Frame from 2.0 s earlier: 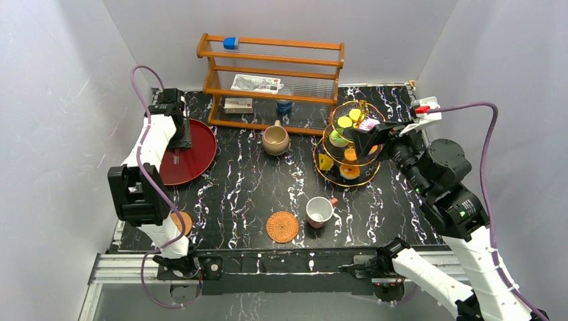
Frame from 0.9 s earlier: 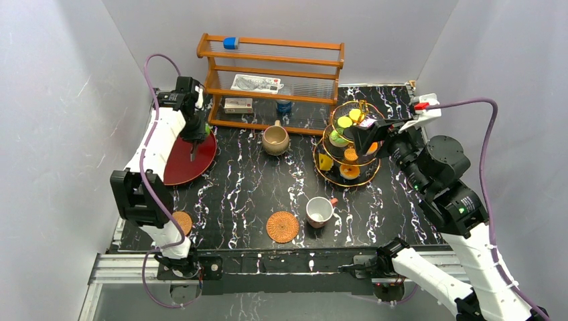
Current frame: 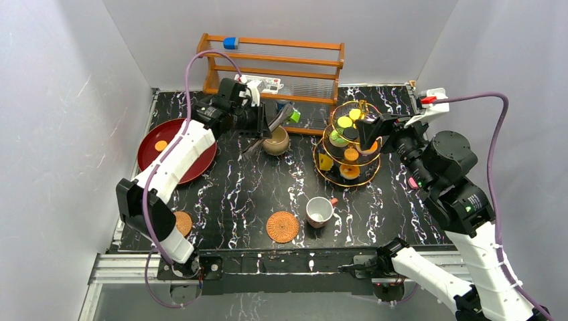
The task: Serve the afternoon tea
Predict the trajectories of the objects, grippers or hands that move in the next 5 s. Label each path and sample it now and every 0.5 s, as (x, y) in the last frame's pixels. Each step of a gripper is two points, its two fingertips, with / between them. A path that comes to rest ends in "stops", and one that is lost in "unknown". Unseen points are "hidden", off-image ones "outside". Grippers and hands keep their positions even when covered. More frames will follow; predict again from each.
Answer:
metal tongs: (268, 130) (293, 145) (304, 151) (308, 159) (306, 159) (302, 156) (296, 149) (279, 141) (255, 132) (208, 144) (166, 152)
small green cake: (294, 115) (314, 135) (320, 140) hidden hidden hidden hidden hidden hidden hidden hidden
robot's left gripper: (269, 136)/(271, 136) (292, 151)/(295, 151) (306, 155)/(308, 154) (312, 160)/(315, 160) (309, 161)/(315, 160) (302, 158)/(308, 158) (299, 151)/(305, 151) (279, 145)/(286, 146) (246, 135)/(255, 137) (203, 145)/(211, 144) (163, 158)/(171, 155)
robot's right gripper: (355, 119)/(387, 114) (356, 119)/(387, 115) (357, 120)/(388, 116) (355, 121)/(386, 116) (353, 121)/(384, 116) (353, 121)/(383, 116) (353, 122)/(383, 117) (350, 125)/(379, 120) (349, 126)/(378, 120) (346, 129)/(375, 124) (342, 132)/(369, 125)

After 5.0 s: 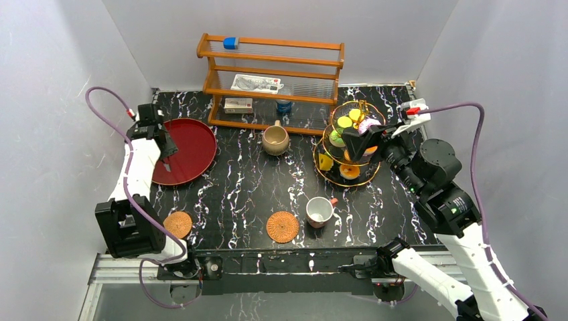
metal tongs: (163, 153) (164, 154) (165, 156) (167, 159) (168, 159) (168, 158) (169, 157) (169, 154) (180, 149) (211, 139) (259, 152)
round orange biscuit: hidden hidden hidden hidden hidden hidden hidden (177, 150) (189, 142) (219, 128) (272, 141)
robot's left gripper: (161, 159)/(169, 155) (160, 161)/(170, 157) (161, 164)/(171, 159) (162, 165)/(172, 160) (164, 163)/(173, 158) (163, 161)/(172, 155) (167, 160)/(174, 156) (169, 159)/(176, 155) (174, 156)/(181, 152) (206, 139)/(213, 137) (258, 154)/(265, 154)
robot's right gripper: (341, 132)/(369, 125) (341, 132)/(368, 124) (344, 133)/(372, 124) (346, 132)/(374, 124) (346, 133)/(374, 124) (347, 133)/(375, 125) (347, 133)/(375, 125) (348, 133)/(377, 126) (354, 128)/(384, 121) (358, 123)/(389, 118) (360, 119)/(392, 115)

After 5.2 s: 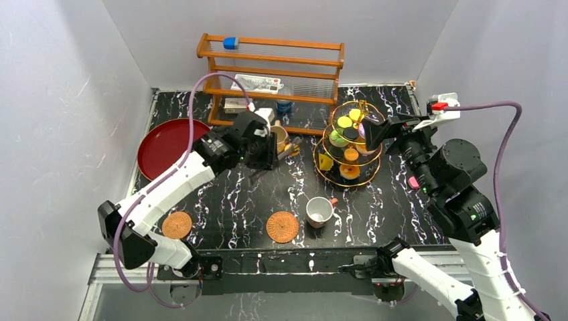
metal tongs: (276, 160) (298, 176) (319, 181) (338, 185) (348, 185) (352, 183) (351, 183) (348, 186) (332, 188) (311, 186) (268, 169)
round orange biscuit: (292, 150) (312, 163) (336, 170) (355, 177) (364, 178) (367, 173) stops
robot's left gripper: (270, 163)/(278, 164) (293, 178)/(300, 180) (314, 182)/(321, 184) (331, 188)/(338, 190) (341, 188)/(348, 190) (347, 181)/(354, 184) (342, 185)/(352, 189) (342, 185)/(350, 189) (328, 186)/(337, 189) (303, 188)/(311, 190) (270, 167)/(280, 168)

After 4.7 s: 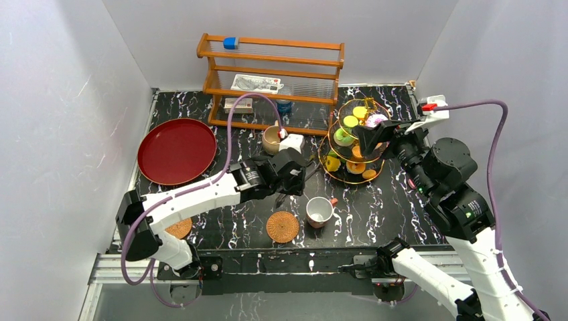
metal tongs: (298, 184) (243, 156) (195, 147) (180, 160) (184, 167) stops
robot's left gripper: (293, 182)/(302, 184) (243, 148)/(252, 148) (185, 146)/(194, 143) (174, 169)/(183, 165) (180, 175)/(191, 169) (182, 178)/(197, 170) (183, 169)/(203, 158) (215, 156)/(233, 152) (218, 170)/(236, 169) (223, 170)/(240, 169) (223, 170)/(240, 169)
robot's right gripper: (355, 124)/(386, 120) (355, 125)/(386, 120) (354, 128)/(384, 122) (350, 132)/(379, 127) (349, 133)/(377, 128) (343, 134)/(371, 130) (321, 134)/(346, 132) (295, 159)/(310, 157) (301, 192)/(312, 189) (315, 200)/(326, 198) (324, 210)/(335, 208)

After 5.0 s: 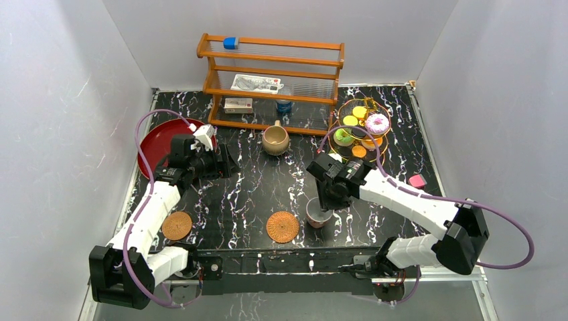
pink cup with white inside: (319, 212) (315, 214) (317, 206) (321, 195) (324, 191) (326, 192) (329, 195) (325, 195) (312, 188) (309, 185) (308, 185)
round woven coaster: (282, 227) (282, 227) (282, 227) (282, 227) (289, 224) (307, 213) (317, 199) (307, 192) stops
robot's left gripper: (223, 170)/(240, 169) (239, 180)/(254, 180) (258, 204)/(271, 204) (265, 225)/(276, 225) (277, 227)/(281, 227) (301, 210)/(305, 210) (308, 200)/(312, 200) (296, 186)/(304, 186) (250, 151)/(272, 152) (213, 162)/(239, 167) (209, 164)/(235, 170)
robot's right gripper: (324, 210)/(335, 208) (327, 210)/(329, 210) (330, 201)/(330, 201) (333, 190)/(333, 190) (336, 188)/(336, 188) (340, 188)/(340, 188) (343, 192)/(343, 192) (338, 193)/(338, 193) (325, 184)/(325, 184) (322, 183)/(322, 183) (315, 180)/(323, 179)

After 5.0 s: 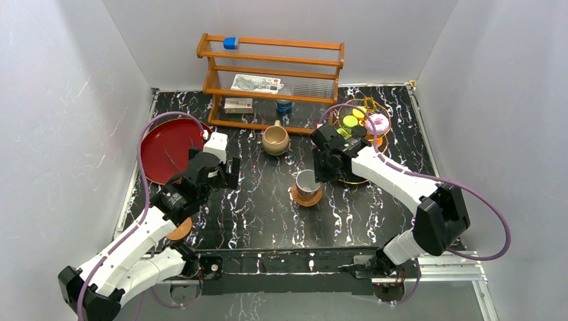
round woven coaster: (177, 225) (177, 225) (177, 225) (177, 225) (177, 225) (184, 224) (205, 219) (227, 216) (244, 213) stops
robot's left gripper: (209, 164)/(235, 170) (209, 168)/(236, 172) (214, 176)/(215, 176) (180, 196)/(180, 196) (178, 225)/(178, 225) (183, 224)/(183, 224) (209, 218)/(209, 218) (231, 221)/(231, 221) (253, 208)/(253, 208) (238, 186)/(248, 181) (227, 192)/(245, 191)
robot's right gripper: (316, 180)/(323, 180) (307, 173)/(327, 172) (301, 164)/(325, 162) (301, 166)/(325, 163) (300, 167)/(324, 163) (300, 167)/(324, 163) (300, 166)/(323, 161) (301, 165)/(325, 160) (302, 165)/(326, 160) (296, 161)/(320, 157) (275, 142)/(297, 137)

